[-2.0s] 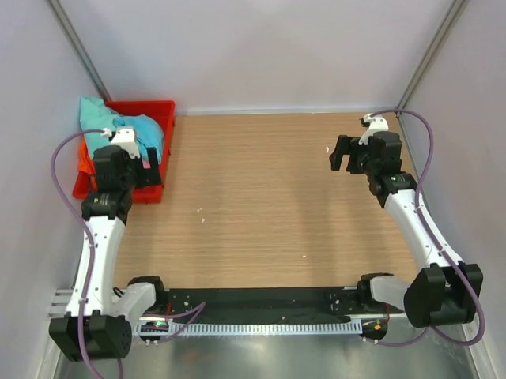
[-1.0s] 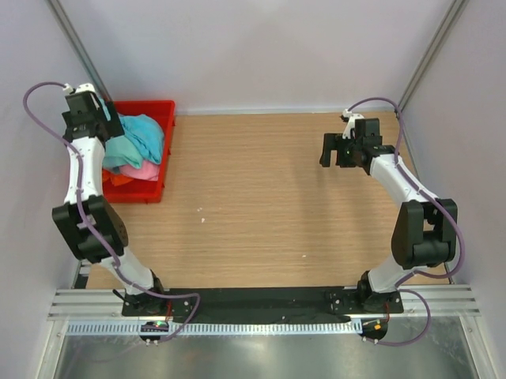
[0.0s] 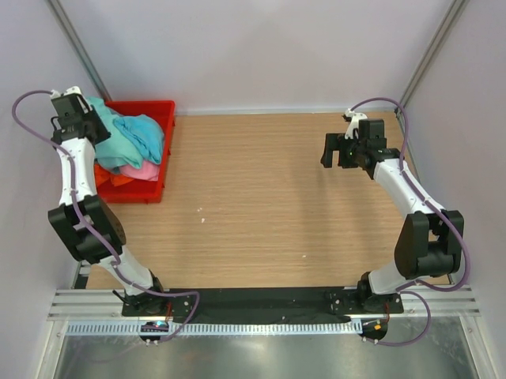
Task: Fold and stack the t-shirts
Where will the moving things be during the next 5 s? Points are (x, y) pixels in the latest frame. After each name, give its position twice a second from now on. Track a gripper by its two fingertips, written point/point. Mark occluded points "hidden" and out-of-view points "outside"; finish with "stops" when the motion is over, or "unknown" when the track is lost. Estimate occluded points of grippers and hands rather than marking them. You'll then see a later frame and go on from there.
mint green t-shirt: (107, 136) (107, 136) (111, 133) (142, 123) (223, 166) (259, 185) stops
robot's left gripper: (99, 137)/(107, 133) (100, 150)/(116, 144) (110, 147)/(110, 147) (152, 61)/(152, 61) (218, 102)/(242, 110) (223, 166)/(240, 171) (230, 183)/(243, 188) (227, 193)/(240, 201) (237, 206)/(248, 216) (235, 206)/(246, 215) (237, 208)/(237, 208)
robot's right gripper: (321, 161)/(346, 160) (321, 162)/(345, 161) (321, 163)/(345, 161) (322, 161)/(347, 160) (330, 161)/(357, 158) (321, 168)/(345, 165) (323, 169)/(348, 164) (321, 170)/(344, 165) (320, 172)/(343, 167) (320, 173)/(343, 168) (313, 174)/(334, 168)

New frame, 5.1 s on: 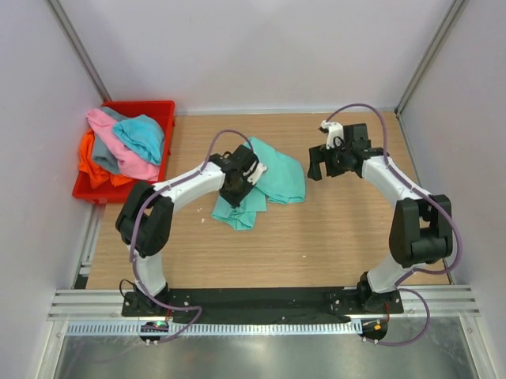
mint green t-shirt: (259, 183) (253, 181) (251, 181) (251, 181) (253, 176) (268, 188) (270, 190) (270, 190) (270, 190) (277, 190) (279, 188)
robot's left gripper: (234, 205)/(235, 205) (210, 183)/(210, 183) (205, 184)/(205, 184) (205, 186)/(205, 186) (206, 182)/(206, 182) (203, 157)/(224, 168) (237, 202)/(245, 214) (240, 209)/(247, 220) (244, 216)/(245, 217) (237, 189)/(237, 189) (219, 177)/(219, 177)
robot's right gripper: (308, 176)/(328, 169) (269, 186)/(284, 174) (249, 196)/(262, 182) (255, 183)/(260, 179) (293, 149)/(293, 149) (325, 171)/(325, 171) (330, 177)/(330, 177) (331, 175)/(331, 175) (331, 175)/(331, 175) (336, 178)/(336, 178) (341, 169)/(358, 164)

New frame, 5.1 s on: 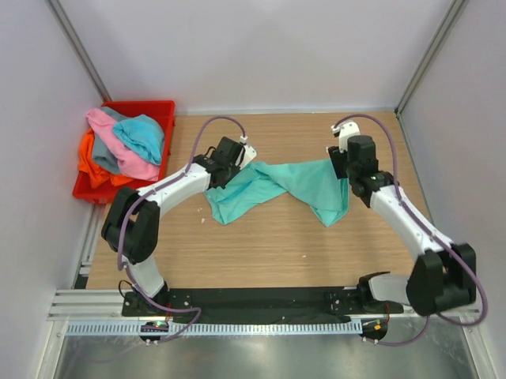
mint green t-shirt: (280, 187) (275, 189) (275, 189) (275, 189) (275, 189) (276, 187) (282, 172) (278, 157) (297, 161) (291, 198) (284, 214)
robot's left gripper: (219, 176)/(219, 177) (219, 176)/(219, 177) (219, 177)/(219, 177) (219, 178)/(219, 178) (219, 178)/(219, 178) (218, 177)/(218, 177) (194, 124)/(194, 124) (152, 90)/(152, 90) (113, 72)/(113, 72) (152, 91)/(152, 92) (200, 131)/(200, 131)
robot's right gripper: (341, 165)/(359, 159) (335, 200)/(349, 191) (327, 214)/(337, 206) (329, 217)/(339, 209) (330, 221)/(336, 216) (335, 212)/(335, 212) (372, 126)/(372, 126) (416, 117)/(416, 117) (484, 126)/(484, 126) (430, 131)/(430, 131) (372, 173)/(372, 173)

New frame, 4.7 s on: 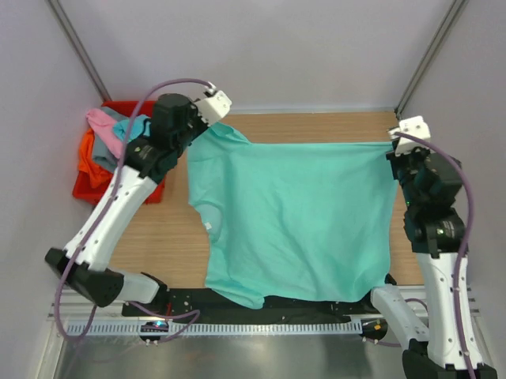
mint green t-shirt: (291, 215) (280, 213) (284, 184) (286, 157) (283, 146) (293, 170) (284, 148) (282, 129) (286, 193) (283, 198) (280, 189)
robot's left gripper: (189, 115)/(189, 115) (206, 134)/(207, 134) (210, 114)/(211, 114) (185, 95)/(186, 95) (144, 86)/(145, 86) (181, 85)/(181, 85) (192, 78)/(192, 79) (115, 83)/(116, 83) (160, 102)/(160, 102) (205, 102)/(205, 102) (152, 99)/(152, 99)
robot's right gripper: (401, 144)/(401, 144) (371, 164)/(371, 164) (364, 146)/(364, 146) (395, 106)/(395, 106) (439, 97)/(439, 97) (394, 111)/(394, 111) (390, 99)/(390, 99) (432, 133)/(432, 133) (408, 133)/(408, 133) (375, 143)/(375, 143) (418, 121)/(418, 121)

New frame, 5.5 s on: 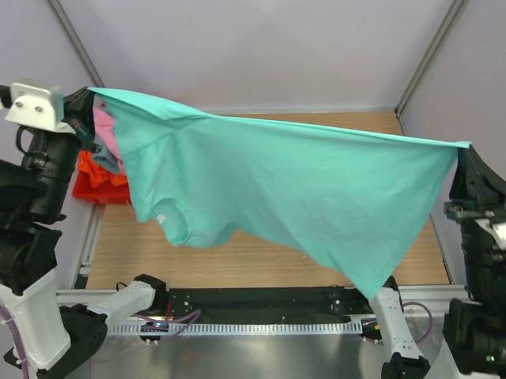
mint green t-shirt: (277, 180) (277, 215) (271, 202) (273, 194) (273, 186) (276, 177) (278, 176) (277, 180) (275, 177) (275, 172) (279, 173)
robot's left gripper: (96, 85)/(96, 85) (191, 122)/(191, 122) (202, 127)/(202, 127) (202, 136)/(202, 136) (206, 122)/(206, 122) (204, 109)/(204, 109) (199, 121)/(199, 121) (194, 126)/(195, 126) (196, 132)/(197, 133) (207, 87)/(207, 87) (212, 107)/(213, 107)
robot's right gripper: (464, 138)/(464, 138) (382, 156)/(382, 156) (371, 174)/(371, 174) (364, 169)/(364, 169) (364, 143)/(364, 143) (361, 127)/(361, 127) (357, 135)/(357, 135) (360, 139)/(360, 139) (360, 148)/(360, 148) (361, 139)/(361, 139) (363, 137)/(363, 137)

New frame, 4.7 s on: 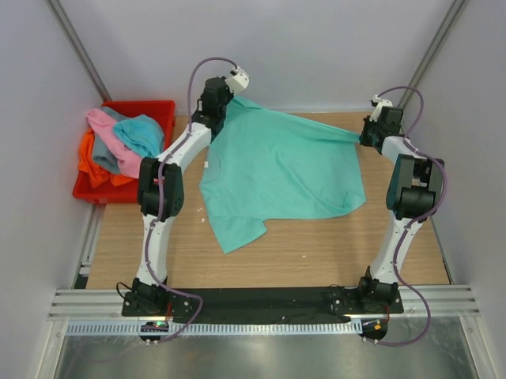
mint green t-shirt: (276, 170) (281, 176) (281, 177) (287, 169) (287, 169) (286, 167) (287, 173) (283, 179) stops
robot's left gripper: (211, 88)/(211, 88) (216, 114)/(216, 114) (229, 119)/(229, 119) (222, 104)/(222, 104) (224, 106)/(224, 106) (220, 100)/(220, 100) (220, 123)/(220, 123) (219, 146)/(219, 146) (218, 150)/(218, 150) (217, 164)/(217, 164) (217, 164)/(217, 164)
robot's right gripper: (362, 139)/(362, 139) (364, 136)/(364, 136) (363, 130)/(363, 130) (364, 111)/(364, 111) (360, 115)/(360, 115) (362, 112)/(362, 112) (362, 118)/(362, 118) (358, 142)/(358, 142) (358, 143)/(358, 143) (354, 157)/(354, 157) (354, 157)/(354, 157)

